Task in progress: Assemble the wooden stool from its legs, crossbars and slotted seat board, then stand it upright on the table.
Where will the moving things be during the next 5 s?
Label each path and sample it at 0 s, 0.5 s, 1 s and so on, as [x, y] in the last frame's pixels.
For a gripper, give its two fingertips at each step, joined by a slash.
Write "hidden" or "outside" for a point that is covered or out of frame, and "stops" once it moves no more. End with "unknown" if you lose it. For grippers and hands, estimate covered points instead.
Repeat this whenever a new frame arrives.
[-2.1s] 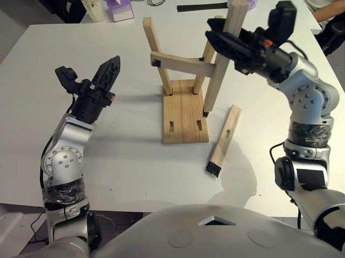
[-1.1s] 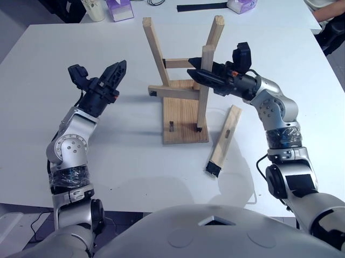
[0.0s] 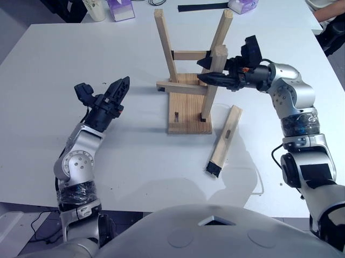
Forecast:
wooden seat board with two legs and a crossbar: [191, 81] [188, 80] [185, 79] [183, 78] [185, 76] stops
slotted wooden leg with black tip: [224, 141] [224, 141] [224, 141] [224, 141] [224, 141] [224, 141] [231, 134] [241, 124] [244, 123] [246, 122] hidden
left gripper: [122, 78]/[129, 76] [125, 82]/[132, 80] [129, 85]/[136, 83] [129, 89]/[137, 87] [123, 100]/[131, 97] [122, 108]/[131, 106] [121, 113]/[129, 110] [119, 116]/[127, 111] [118, 115]/[127, 110] [118, 114]/[126, 110] [104, 83]/[114, 80]
right gripper: [196, 62]/[197, 76] [196, 68]/[196, 82] [196, 74]/[196, 87] [199, 79]/[197, 94] [219, 97]/[215, 115] [208, 129]/[211, 154] [213, 138]/[221, 165] [229, 134]/[241, 155] [233, 133]/[249, 144] [236, 133]/[256, 133] outside

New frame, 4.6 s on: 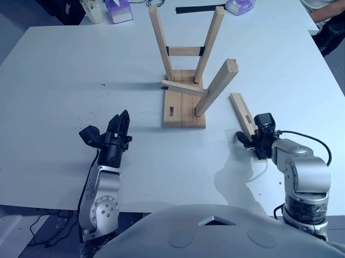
slotted wooden leg with black tip: [246, 122] hidden hidden hidden [219, 3] [209, 4] [180, 23] [174, 17] [125, 7] [108, 27] [128, 68]
left gripper: [118, 114]/[126, 110] [101, 75]/[111, 72] [83, 33]/[95, 32] [75, 0]/[91, 0] [108, 0]/[132, 0] [137, 0]/[157, 0] [152, 0]/[174, 0] [146, 0]/[168, 0] outside outside [142, 58]/[150, 72]
right gripper: [237, 133]/[258, 131] outside outside outside [208, 0]/[205, 0] [208, 0]/[206, 11] [205, 30]/[203, 59] [206, 23]/[203, 53] [248, 8]/[243, 19] [268, 0]/[262, 0] [260, 0]/[254, 0]

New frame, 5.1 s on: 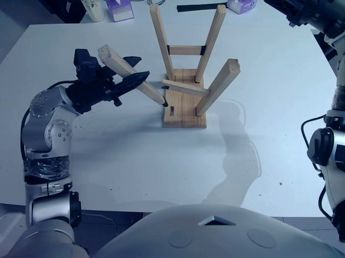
wooden seat board with two legs and a crossbar: [185, 76] [187, 76] [182, 85] [180, 82] [177, 80] [173, 76] [172, 75] [172, 75] [172, 74] stops
wooden leg with crossbar: [208, 87] [211, 87] [213, 96] [209, 94] [204, 91] [198, 86] [198, 84] [199, 82] stops
slotted wooden leg with black tip: [132, 76] [144, 90] [144, 101] [142, 95] [141, 90] [140, 86] [142, 84] stops
left gripper: [142, 58]/[150, 72] [153, 75]/[160, 88] [157, 87]/[161, 102] [156, 82]/[159, 96] [155, 76]/[157, 91] [154, 74]/[158, 89] [155, 73]/[159, 88] stops
right gripper: [259, 0]/[252, 0] [252, 0]/[244, 0] [259, 0]/[246, 5] [250, 5]/[238, 15] [242, 9]/[230, 26] [234, 15]/[223, 34] [215, 31]/[206, 46] [192, 50]/[186, 59] [169, 68]/[166, 72] [166, 72]/[163, 74] [163, 57]/[160, 59]

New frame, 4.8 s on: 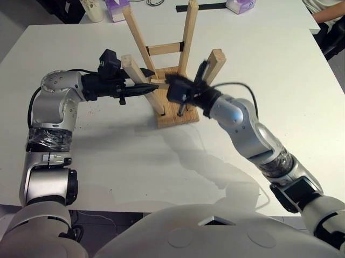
wooden seat board with two legs and a crossbar: [170, 73] [170, 73] [169, 74] [172, 75] [176, 76] [178, 76] [178, 75] [175, 78] [171, 77] [171, 77] [180, 76]
wooden leg with crossbar: [198, 80] [199, 80] [199, 81] [204, 81] [202, 86] [204, 84] [205, 83] [202, 86] [190, 88] [190, 88] [203, 86]
slotted wooden leg with black tip: [143, 84] [144, 84] [144, 88] [149, 85] [149, 86] [151, 88] [153, 89] [148, 92] [135, 86] [135, 86] [150, 86]
left gripper: [155, 73]/[159, 87] [157, 73]/[161, 87] [156, 76]/[161, 89] [163, 75]/[166, 89] [163, 77]/[164, 91] [164, 78]/[167, 92] [166, 78]/[169, 92] [164, 65]/[171, 86] [77, 74]/[92, 72] [48, 66]/[54, 64] [120, 67]/[124, 67]
right gripper: [167, 74]/[164, 76] [157, 31]/[154, 33] [162, 89]/[160, 91] [280, 0]/[276, 0] [223, 67]/[220, 70] [226, 62]/[223, 64] [254, 40]/[251, 42] [258, 37]/[254, 38] [263, 79]/[260, 80] [269, 67]/[266, 68] [239, 66]/[235, 67]

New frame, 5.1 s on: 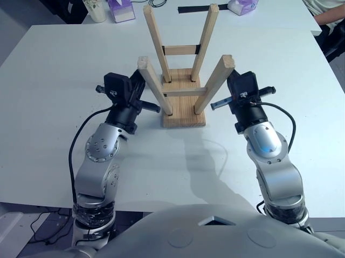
wooden seat board with two legs and a crossbar: [182, 75] [181, 78] [180, 78] [177, 77] [178, 76] [179, 79] [180, 92] [180, 91] [181, 91] [190, 91] [199, 101]
wooden leg with crossbar: [206, 85] [211, 86] [209, 86] [206, 87] [204, 87] [192, 94] [140, 119] [143, 118] [146, 116] [146, 113] [144, 117]
slotted wooden leg with black tip: [154, 85] [158, 92] [157, 92] [151, 91] [149, 90] [140, 89] [109, 89] [113, 87] [117, 85] [127, 76] [142, 74]
left gripper: [139, 68]/[143, 68] [43, 21]/[48, 19] [135, 3]/[140, 3] [147, 30]/[151, 30] [69, 24]/[74, 24] [148, 118]/[150, 120] [148, 106]/[150, 108] [146, 121]/[148, 122] [144, 136]/[146, 137] [143, 135]/[145, 136] [143, 133]/[145, 135]
right gripper: [231, 67]/[227, 68] [284, 0]/[279, 0] [244, 1]/[238, 1] [233, 13]/[229, 14] [255, 14]/[251, 14] [198, 75]/[197, 78] [147, 109]/[146, 112] [174, 106]/[173, 109] [201, 103]/[200, 106] [215, 111]/[215, 113] [220, 130]/[220, 133]

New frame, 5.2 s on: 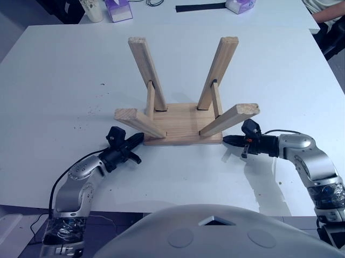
wooden leg with crossbar: [143, 119] [145, 118] [145, 118] [145, 118] [141, 101] [144, 91] [149, 83] [153, 76] stops
slotted wooden leg with black tip: [147, 74] [149, 73] [149, 73] [149, 73] [151, 72] [154, 73] [156, 75] stops
left gripper: [142, 133]/[144, 135] [118, 124]/[120, 125] [139, 132]/[141, 134] [142, 137]/[144, 138] [139, 137]/[141, 139] [137, 131]/[139, 133] [135, 124]/[137, 126] [130, 119]/[132, 121] [119, 124]/[122, 127] [142, 129]/[147, 140] [147, 123]/[151, 140]
right gripper: [223, 138]/[223, 140] [236, 137]/[235, 139] [224, 135]/[224, 137] [224, 135]/[224, 137] [227, 136]/[226, 139] [230, 131]/[229, 134] [233, 125]/[233, 127] [237, 119]/[237, 122] [242, 120]/[241, 124] [231, 123]/[228, 133] [224, 124]/[221, 138]

